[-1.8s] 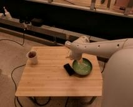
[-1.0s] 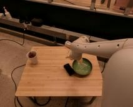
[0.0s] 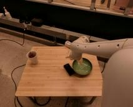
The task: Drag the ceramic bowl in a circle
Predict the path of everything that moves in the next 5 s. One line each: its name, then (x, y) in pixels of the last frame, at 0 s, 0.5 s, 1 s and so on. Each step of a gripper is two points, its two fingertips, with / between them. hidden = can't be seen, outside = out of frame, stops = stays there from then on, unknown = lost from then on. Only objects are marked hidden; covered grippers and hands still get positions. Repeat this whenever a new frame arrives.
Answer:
green ceramic bowl: (82, 67) (82, 67) (82, 67) (82, 67) (82, 67) (82, 67) (82, 67) (79, 65) (78, 63) (79, 63) (83, 67)
robot's right gripper: (80, 64)/(67, 58) (80, 64)/(67, 58) (89, 62)/(77, 56) (93, 62)/(81, 56) (96, 65)/(83, 59) (97, 68)/(85, 62) (96, 70)/(85, 63) (87, 71)/(80, 68) (85, 69)/(82, 67) (90, 65)/(88, 63) (93, 73)/(90, 72)

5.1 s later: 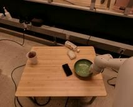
green ceramic bowl: (84, 68) (73, 70) (71, 65) (81, 63) (83, 70) (75, 73) (70, 69) (78, 65) (83, 70) (83, 70) (79, 67)
black smartphone: (67, 70) (62, 70) (59, 70) (59, 70) (59, 70) (59, 70) (58, 69) stops
robot's right gripper: (92, 75)/(89, 73) (83, 75)/(81, 73) (81, 68)/(78, 67) (91, 68)/(88, 66) (93, 78)/(90, 76) (84, 79)/(82, 77) (80, 71)/(77, 70) (88, 69)/(85, 67) (95, 76)/(93, 74) (88, 81)/(86, 80) (79, 74)/(76, 73)

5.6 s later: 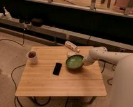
green ceramic bowl: (75, 62) (83, 66) (84, 72) (76, 70) (71, 67) (79, 65) (84, 72) (76, 75) (70, 71) (78, 64) (87, 68)
robot's right gripper: (85, 65)/(83, 64) (92, 71)/(90, 69) (93, 79)/(90, 77) (82, 77)/(79, 76) (81, 67)/(79, 66) (90, 67)/(87, 66) (94, 80)/(92, 78) (86, 81)/(84, 79) (80, 72)/(77, 71) (88, 66)/(86, 65) (97, 76)/(94, 74)

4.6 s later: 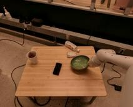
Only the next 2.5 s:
green ceramic bowl: (80, 63) (86, 70) (77, 74) (67, 68) (77, 62) (83, 67)
black smartphone: (57, 69) (57, 69) (57, 69) (55, 68) (54, 67) (54, 67)
robot's right gripper: (91, 67)/(88, 65) (96, 78)/(94, 76) (87, 80)/(84, 78) (76, 68)/(73, 67) (86, 63)/(83, 62) (94, 75)/(91, 73)

